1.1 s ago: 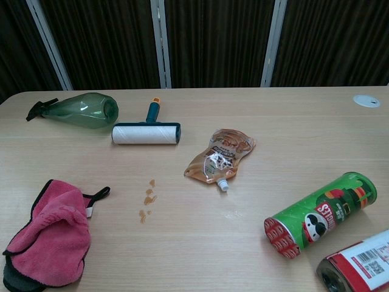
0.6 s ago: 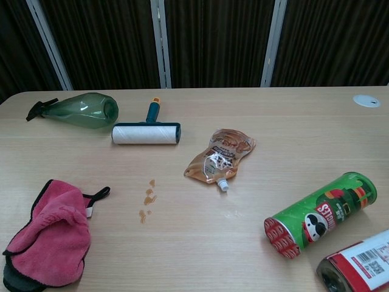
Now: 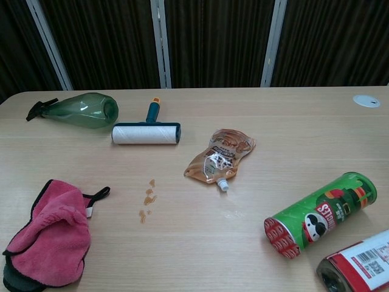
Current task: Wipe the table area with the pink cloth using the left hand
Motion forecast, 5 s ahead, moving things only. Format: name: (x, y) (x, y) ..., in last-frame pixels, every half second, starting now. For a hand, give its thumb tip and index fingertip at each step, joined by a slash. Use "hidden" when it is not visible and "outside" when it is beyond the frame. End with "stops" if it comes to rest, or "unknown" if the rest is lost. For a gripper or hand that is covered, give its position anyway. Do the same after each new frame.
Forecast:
pink cloth: (52, 237) (52, 237) (52, 239) (50, 248) (114, 205) (166, 197) (144, 191) (103, 180) (130, 201) (167, 233) (159, 208)
left robot hand: outside (0, 268)/(59, 204) (30, 270)/(73, 213) (49, 253)/(55, 228) (111, 206)/(115, 185) (166, 197)/(168, 178) (150, 193)/(151, 176) (107, 182)/(107, 167) (137, 203)/(137, 186) (174, 234)/(174, 215) (167, 208)/(166, 190)

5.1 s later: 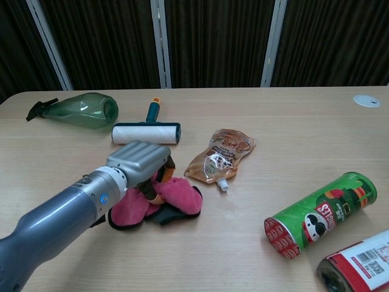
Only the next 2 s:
pink cloth: (156, 201) (110, 173) (62, 151) (35, 180) (41, 193)
left robot hand: (164, 201)/(163, 184) (112, 172)/(110, 156) (62, 149)/(61, 131) (26, 157)/(42, 121) outside

